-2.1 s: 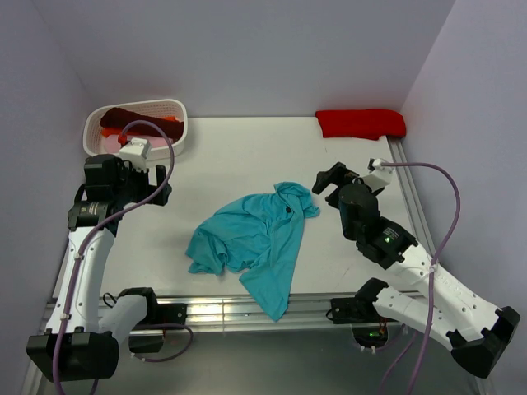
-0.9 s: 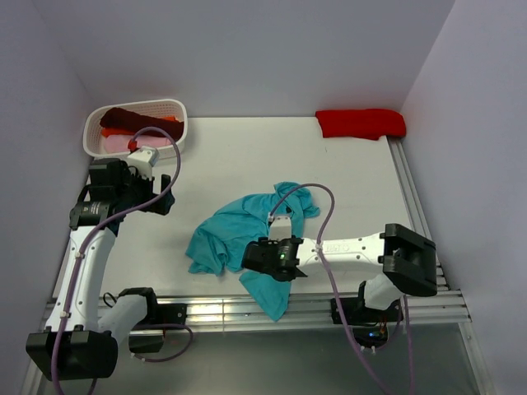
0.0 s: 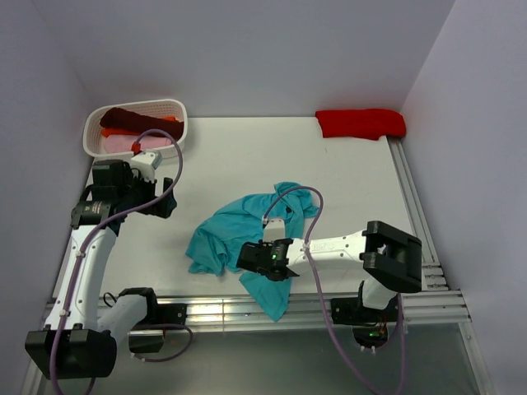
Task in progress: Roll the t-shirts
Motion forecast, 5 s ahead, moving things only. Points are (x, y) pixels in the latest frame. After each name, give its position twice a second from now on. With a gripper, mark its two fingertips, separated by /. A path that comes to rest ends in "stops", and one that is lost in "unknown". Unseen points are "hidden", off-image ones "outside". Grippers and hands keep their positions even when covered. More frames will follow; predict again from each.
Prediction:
teal t-shirt: (257, 240) (257, 240) (257, 237) (262, 239) (265, 240) (263, 237) (262, 230) (263, 189) (267, 133) (275, 104) (275, 111)
robot's left gripper: (150, 196)/(176, 204) (171, 213)/(185, 223) (191, 235)/(200, 250) (207, 251)/(214, 273) (213, 258)/(213, 259) (198, 239)/(198, 239) (188, 194)/(188, 194) (193, 149)/(193, 149) (167, 79)/(167, 79) (165, 70)/(165, 70) (149, 58)/(149, 58)
robot's right gripper: (270, 264)/(276, 263) (278, 260)/(278, 260) (300, 250)/(300, 250) (310, 246)/(310, 246) (314, 243)/(314, 243) (320, 238)/(320, 238) (334, 223)/(334, 223) (348, 191)/(348, 191) (361, 72)/(361, 72) (374, 50)/(374, 50) (396, 65)/(396, 65)

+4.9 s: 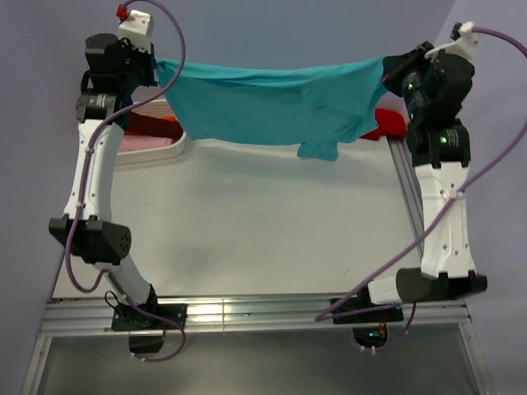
teal t-shirt: (276, 105) (272, 140) (276, 134) (280, 98) (277, 144) (271, 183) stops
robot's left gripper: (155, 61)/(155, 61) (135, 58)/(135, 58) (169, 75)/(169, 75) (171, 60)/(171, 60) (177, 149)/(177, 149) (174, 217)/(174, 217) (175, 213)/(175, 213) (169, 199)/(177, 206) (182, 216)/(188, 224) (183, 215)/(189, 222) (187, 219)/(190, 224)
robot's right gripper: (388, 58)/(388, 58) (416, 83)/(416, 83) (372, 68)/(372, 68) (374, 44)/(374, 44) (353, 160)/(353, 160) (339, 220)/(339, 220) (343, 200)/(343, 200) (338, 192)/(346, 197) (341, 190)/(349, 195) (340, 200)/(348, 204) (340, 202)/(347, 207)

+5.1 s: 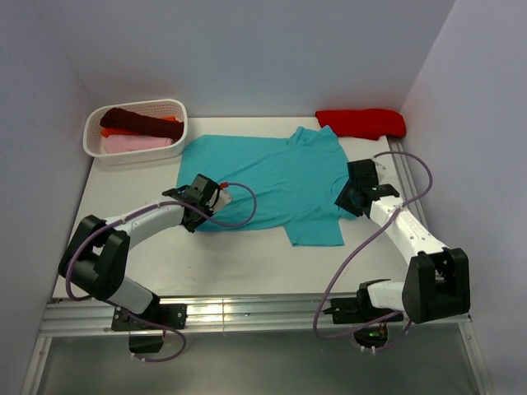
robot's left gripper: (187, 220)/(190, 224) (186, 225)/(187, 226) (185, 225)/(186, 227) (185, 224)/(188, 229) (186, 228)/(188, 230) (185, 228)/(185, 228) (184, 225)/(184, 225) (183, 223)/(183, 223) (179, 221)/(179, 221) (170, 225)/(170, 225) (165, 225)/(165, 225)
robot's right gripper: (340, 204)/(347, 208) (339, 210)/(347, 214) (334, 220)/(343, 224) (334, 221)/(344, 225) (334, 222)/(344, 226) (332, 225)/(342, 230) (334, 235)/(344, 240) (333, 241)/(333, 241) (339, 233)/(339, 233) (349, 229)/(349, 229) (349, 233)/(349, 233)

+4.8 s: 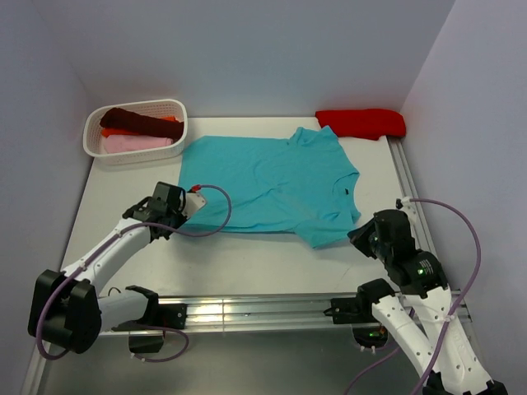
teal t-shirt: (270, 185) (270, 182) (270, 175) stops
robot's left gripper: (166, 226)/(166, 226) (174, 201)/(174, 201) (176, 180)/(176, 180) (180, 170)/(180, 170) (176, 167)/(186, 174) (167, 177)/(181, 184) (174, 198)/(185, 199) (181, 200)/(181, 200) (176, 199)/(176, 199) (173, 199)/(174, 199) (168, 198)/(175, 199)
robot's right gripper: (350, 234)/(350, 234) (343, 209)/(343, 209) (340, 181)/(340, 181) (339, 177)/(339, 177) (339, 176)/(339, 176) (336, 179)/(336, 179) (335, 178)/(335, 178) (333, 174)/(333, 174) (332, 164)/(332, 164) (328, 167)/(334, 171) (307, 183)/(314, 187)

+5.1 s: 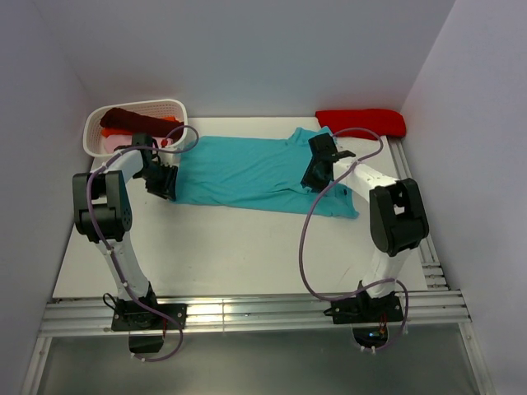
robot's right gripper: (305, 187)/(312, 190) (307, 193)/(307, 193) (302, 169)/(302, 169) (299, 162)/(304, 164) (326, 169)/(338, 176) (332, 196)/(344, 202) (343, 199)/(343, 199) (343, 193)/(356, 200) (350, 204)/(364, 215) (341, 216)/(355, 227) (343, 208)/(357, 218)

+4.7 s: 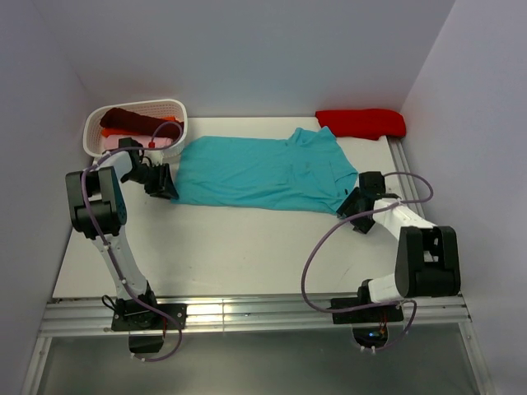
teal t-shirt: (269, 172) (269, 173) (268, 178) (265, 185) (256, 198) (252, 210) (252, 216) stops
robot's left gripper: (174, 198)/(179, 197) (176, 198)/(176, 198) (178, 198)/(178, 198) (167, 212)/(167, 212) (155, 229)/(155, 229) (154, 246)/(154, 246) (149, 250)/(153, 251) (135, 226)/(146, 229) (151, 184)/(161, 189) (171, 175)/(182, 180) (171, 177)/(181, 181)
robot's right gripper: (340, 216)/(354, 228) (346, 207)/(357, 216) (353, 213)/(353, 213) (355, 223)/(355, 223) (349, 229)/(349, 229) (344, 251)/(344, 251) (345, 257)/(348, 259) (340, 244)/(355, 255) (329, 181)/(341, 188) (322, 153)/(334, 159) (313, 162)/(326, 168)

